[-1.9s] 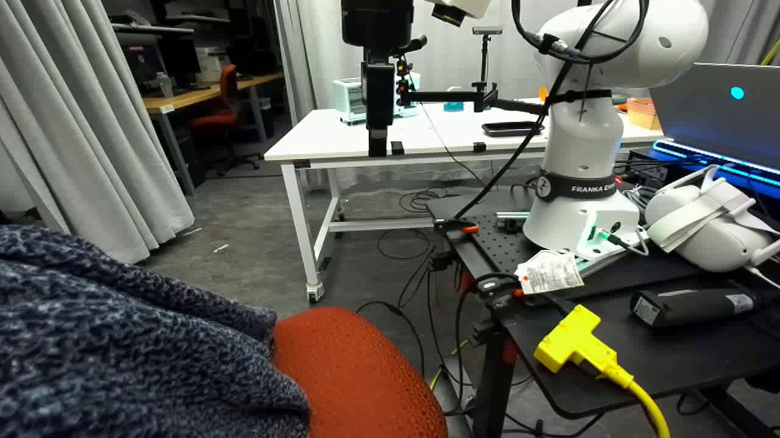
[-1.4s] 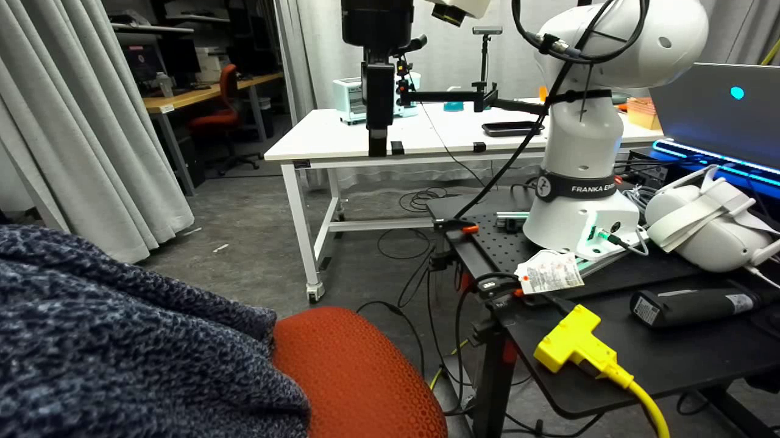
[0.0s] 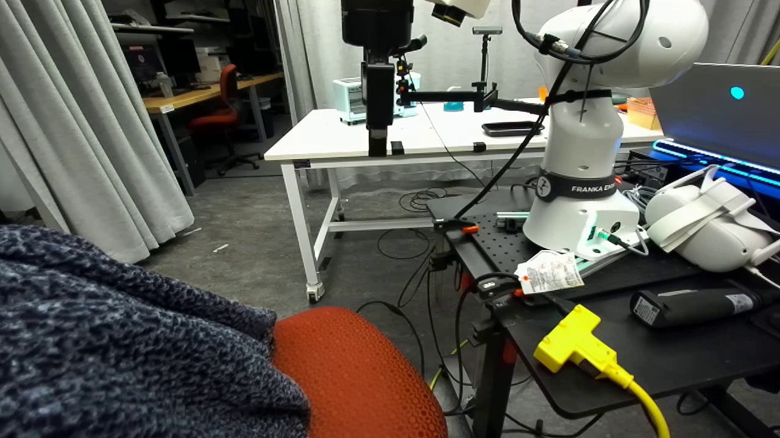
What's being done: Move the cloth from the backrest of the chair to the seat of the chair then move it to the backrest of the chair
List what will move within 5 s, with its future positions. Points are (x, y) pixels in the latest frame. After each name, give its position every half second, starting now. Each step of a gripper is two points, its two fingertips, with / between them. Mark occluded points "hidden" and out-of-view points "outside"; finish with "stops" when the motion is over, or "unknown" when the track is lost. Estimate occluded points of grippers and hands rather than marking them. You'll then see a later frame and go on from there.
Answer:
gripper: (372, 128)/(376, 154) (372, 128)/(376, 154) (372, 128)/(376, 154) (347, 125)/(348, 151) (300, 141)/(295, 169) (291, 146)/(289, 178) (186, 115)/(170, 151) (104, 122)/(66, 164) (79, 139)/(41, 185) (47, 227)/(12, 287) outside

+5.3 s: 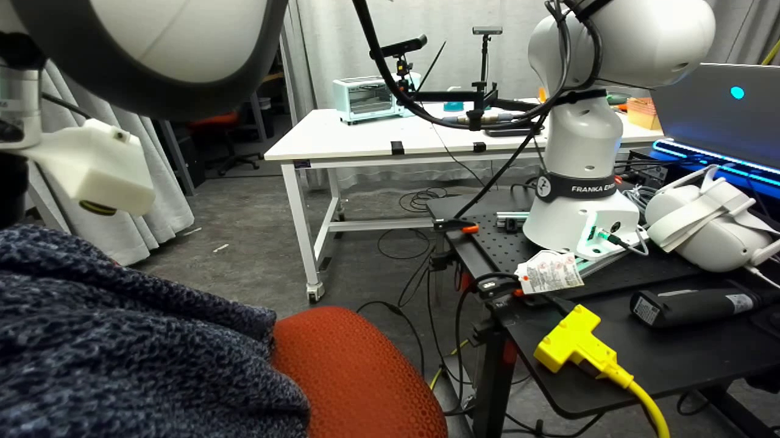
dark blue knitted cloth: (124, 348) (125, 346) (127, 343) (141, 291) (177, 262) (248, 279) (312, 265) (272, 293) (269, 347) (288, 382) (288, 382)
gripper: outside outside outside (113, 194)/(110, 198) (239, 140)/(237, 142) (307, 120)/(305, 122) (325, 114)/(325, 116) (245, 157)/(245, 160) (182, 203)/(180, 214) (179, 196)/(172, 227) (166, 209)/(145, 248)

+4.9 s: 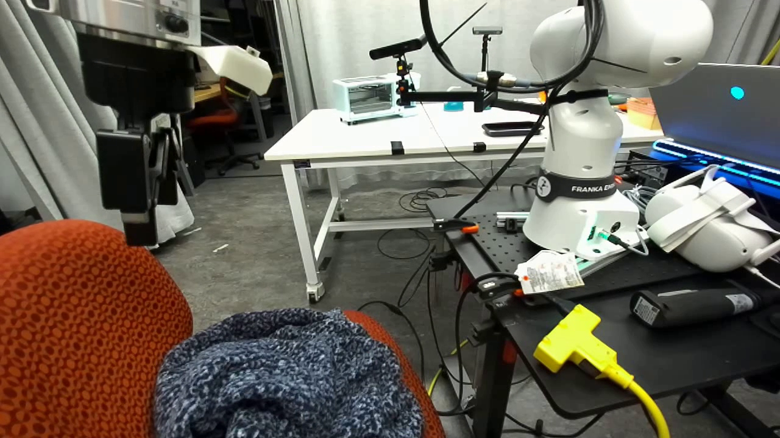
dark blue knitted cloth: (288, 382) (288, 382) (288, 382) (288, 383) (287, 383) (285, 383) (279, 381) (223, 352) (182, 326) (146, 303) (121, 291)
gripper: (164, 204)/(144, 242) (197, 251)/(183, 296) (227, 298)/(222, 346) (249, 351)/(250, 403) (247, 379)/(250, 430) (236, 390)/(236, 412) (205, 366)/(204, 369) (121, 262)/(119, 264) outside outside outside

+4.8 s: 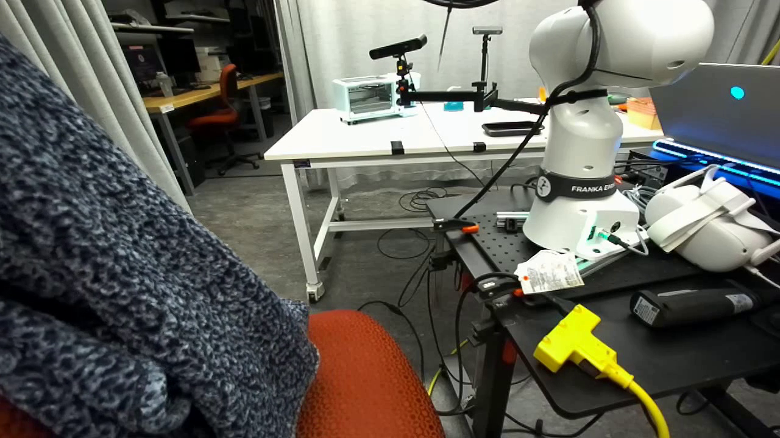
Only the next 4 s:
dark blue knitted cloth: (124, 288) (120, 299) (121, 313) (122, 326) stops

